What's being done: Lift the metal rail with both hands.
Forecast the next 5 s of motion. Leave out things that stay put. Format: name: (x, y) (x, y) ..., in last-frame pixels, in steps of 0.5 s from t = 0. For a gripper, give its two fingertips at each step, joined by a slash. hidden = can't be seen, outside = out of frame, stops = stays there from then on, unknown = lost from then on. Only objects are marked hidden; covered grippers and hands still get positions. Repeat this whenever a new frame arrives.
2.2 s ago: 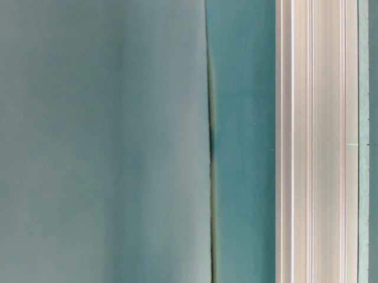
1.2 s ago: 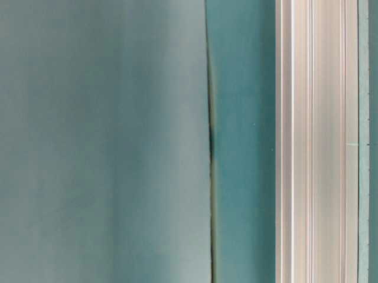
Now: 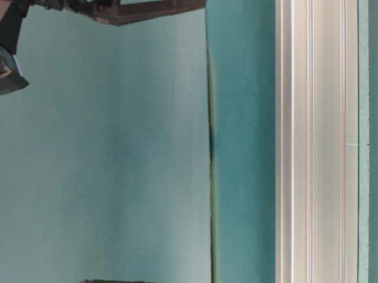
silver metal rail: (317, 143) (317, 143) (317, 143) (317, 143) (317, 143) (317, 143) (316, 144) (313, 145) (250, 144) (160, 143) (55, 138)
left gripper: outside (207, 278)/(217, 282) (263, 279)/(283, 282) (304, 273)/(334, 282) (313, 271)/(343, 282) (321, 275)/(346, 282) (323, 280)/(344, 282) (319, 282)/(339, 282) outside outside outside
right gripper: (206, 3)/(210, 0) (218, 12)/(226, 0) (263, 0)/(280, 0) (299, 0)/(325, 0) (312, 7)/(341, 0) (321, 6)/(345, 0) (323, 3)/(343, 0) (319, 2)/(338, 0) (261, 0)/(274, 0) outside outside

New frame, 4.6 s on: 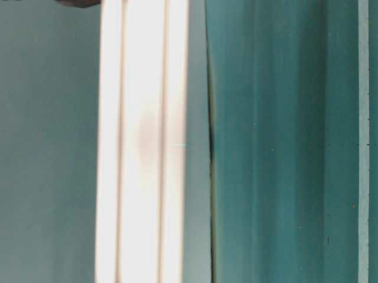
silver metal rail: (142, 143) (37, 137) hidden hidden hidden hidden (45, 139) (126, 147) (205, 151) (249, 150) (286, 149)
left gripper: outside outside outside outside outside outside outside (202, 282)/(204, 282) (231, 281)/(237, 282) (267, 279)/(279, 282) (300, 276)/(314, 282)
right gripper: outside outside outside outside outside outside outside (180, 16)/(178, 4) (217, 17)/(220, 6) (261, 18)/(271, 6) (298, 18)/(313, 6)

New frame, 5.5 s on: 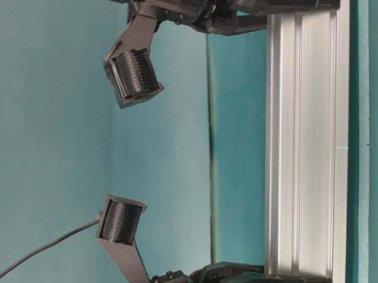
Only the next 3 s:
silver metal rail: (307, 146) (312, 142) (315, 143) stops
left gripper: (314, 273)/(331, 282) (319, 270)/(336, 279) (325, 272)/(343, 280) (325, 272)/(344, 280) (323, 270)/(346, 278) (321, 267)/(347, 277) (318, 265)/(349, 276)

